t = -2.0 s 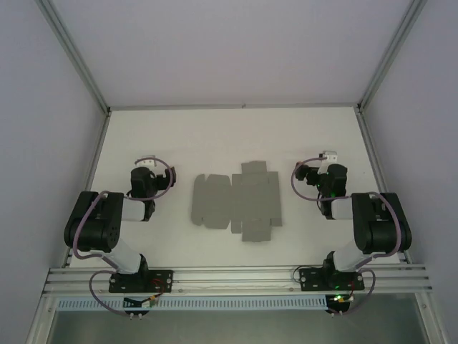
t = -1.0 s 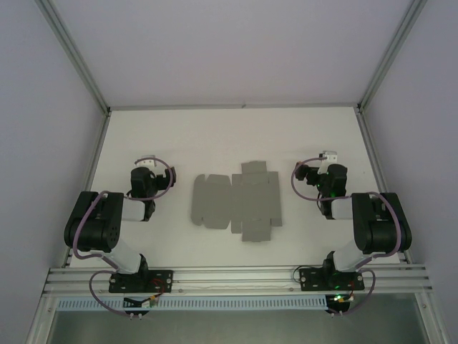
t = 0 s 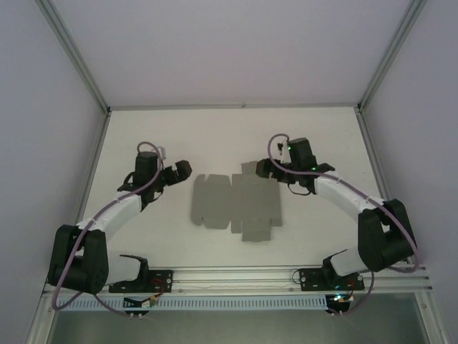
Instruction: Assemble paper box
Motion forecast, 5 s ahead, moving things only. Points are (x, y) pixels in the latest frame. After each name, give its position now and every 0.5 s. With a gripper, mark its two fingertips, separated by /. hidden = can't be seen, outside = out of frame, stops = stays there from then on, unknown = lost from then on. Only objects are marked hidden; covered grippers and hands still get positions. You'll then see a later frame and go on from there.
grey cardboard box: (239, 201) (239, 199) (238, 182) (237, 165) (240, 152) (239, 148) (240, 155) (238, 171) (229, 187) (226, 193) (226, 193)
robot's left gripper: (166, 170)/(187, 164) (191, 187)/(209, 182) (208, 184)/(209, 184) (206, 155)/(207, 155) (200, 144)/(201, 144) (198, 142)/(198, 142) (191, 145)/(197, 144) (168, 170)/(189, 164) (189, 164)/(208, 158) (211, 149)/(226, 139) (213, 148)/(217, 146)
robot's right gripper: (260, 167)/(277, 171) (257, 185)/(271, 189) (256, 179)/(271, 183) (275, 161)/(295, 167) (285, 159)/(293, 161) (283, 160)/(286, 160) (283, 160)/(283, 160) (268, 180)/(268, 180) (259, 172)/(259, 172) stops

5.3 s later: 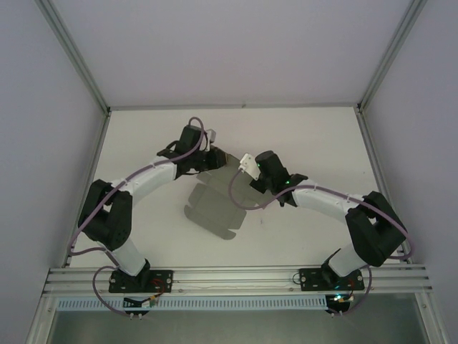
grey cardboard box: (226, 193) (225, 188) (227, 186) (228, 185) (227, 186) (226, 188) (225, 189) (224, 187) (224, 185) (230, 183) (237, 180)
robot's left gripper: (222, 158)/(226, 157) (225, 156)/(234, 156) (178, 160)/(202, 157) (170, 171)/(194, 167) (177, 168)/(200, 165) (189, 166)/(201, 165) (199, 167)/(202, 166) (210, 170)/(212, 170) (218, 176)/(226, 177) (196, 157)/(218, 161) (156, 159)/(180, 152)
robot's right gripper: (257, 169)/(257, 169) (256, 168)/(256, 168) (261, 163)/(261, 163) (258, 163)/(258, 163) (257, 166)/(257, 166) (256, 168)/(256, 168) (256, 168)/(256, 168) (255, 166)/(255, 166) (254, 166)/(254, 166) (259, 160)/(259, 160) (252, 154)/(252, 153)

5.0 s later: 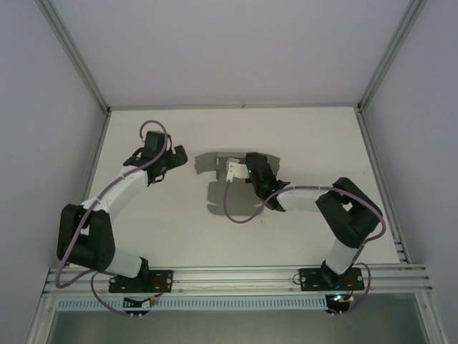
grey cardboard box: (237, 180) (236, 175) (237, 174) (237, 176) (238, 177) (240, 178) (242, 183) (243, 186) (242, 186) (241, 188) (238, 191)
robot's left gripper: (155, 159)/(179, 152) (161, 158)/(184, 151) (169, 155)/(189, 150) (202, 158)/(211, 157) (195, 157)/(209, 155) (178, 158)/(194, 153) (210, 166)/(218, 166) (212, 176)/(221, 178) (210, 175)/(222, 178) (215, 171)/(223, 174) (220, 169)/(221, 169)
robot's right gripper: (251, 153)/(251, 153) (250, 151)/(250, 151) (249, 153)/(249, 153) (249, 154)/(250, 154) (251, 152)/(251, 152) (256, 150)/(256, 150) (255, 154)/(255, 154) (253, 160)/(253, 160) (252, 162)/(252, 162) (253, 165)/(253, 165) (251, 171)/(253, 165)

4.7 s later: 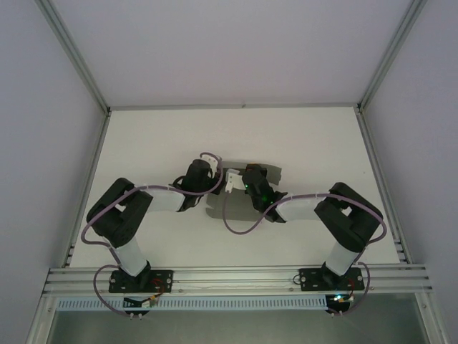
grey cardboard box: (240, 188) (237, 193) (237, 195) (238, 193) (238, 192) (237, 186) (230, 181) stops
robot's left gripper: (218, 171)/(224, 173) (220, 170)/(221, 170) (226, 172)/(227, 173) (226, 172)/(228, 173) (223, 167)/(228, 169) (223, 164)/(223, 164) (210, 161)/(211, 161) (210, 164)/(211, 164) (214, 159)/(215, 159) (206, 161)/(207, 161) (207, 161)/(208, 161)
robot's right gripper: (252, 165)/(252, 165) (250, 176)/(263, 157) (239, 159)/(258, 148) (238, 173)/(255, 162) (237, 172)/(254, 160) (247, 175)/(267, 165) (270, 163)/(296, 159) (251, 157)/(277, 154) (263, 159)/(289, 160) (275, 177)/(301, 180) (260, 166)/(284, 168)

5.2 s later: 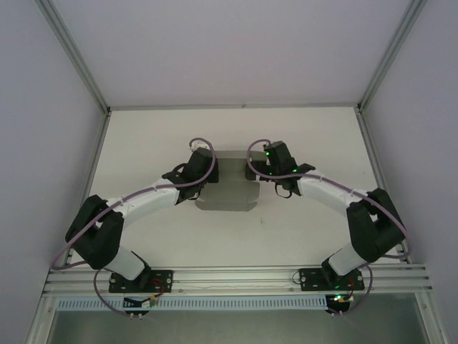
grey cardboard box: (230, 179) (228, 179) (226, 178) (224, 182) (223, 186) (228, 181) (235, 176) (239, 175) (238, 176) (234, 179) (229, 184)
robot's right gripper: (251, 168)/(275, 168) (259, 167)/(284, 167) (283, 169)/(303, 172) (258, 175)/(270, 172) (242, 174)/(251, 170) (241, 167)/(249, 164) (252, 154)/(253, 154) (255, 155)/(258, 155) (256, 151)/(258, 150) (259, 152)/(260, 152) (251, 156)/(263, 156)

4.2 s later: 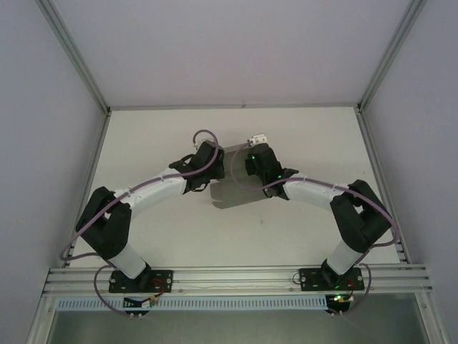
grey cardboard box: (238, 176) (232, 181) (227, 187) (222, 199) (222, 208) (227, 203) (231, 202) (231, 202) (231, 202) (232, 189) (232, 185)
robot's left gripper: (214, 162)/(214, 162) (214, 161)/(214, 161) (210, 160)/(210, 160) (222, 172)/(222, 172) (230, 191)/(230, 192) (233, 177)/(234, 193) (235, 154)/(243, 180) (154, 150)/(182, 149) (145, 172)/(171, 165) (146, 173)/(172, 167) (150, 174)/(176, 168)
robot's right gripper: (257, 152)/(258, 152) (259, 153)/(260, 153) (242, 154)/(266, 152) (273, 164)/(300, 166) (290, 174)/(316, 178) (293, 175)/(319, 181) (292, 176)/(319, 178) (243, 189)/(255, 170) (233, 192)/(238, 182) (249, 185)/(253, 183) (251, 199)/(260, 201)

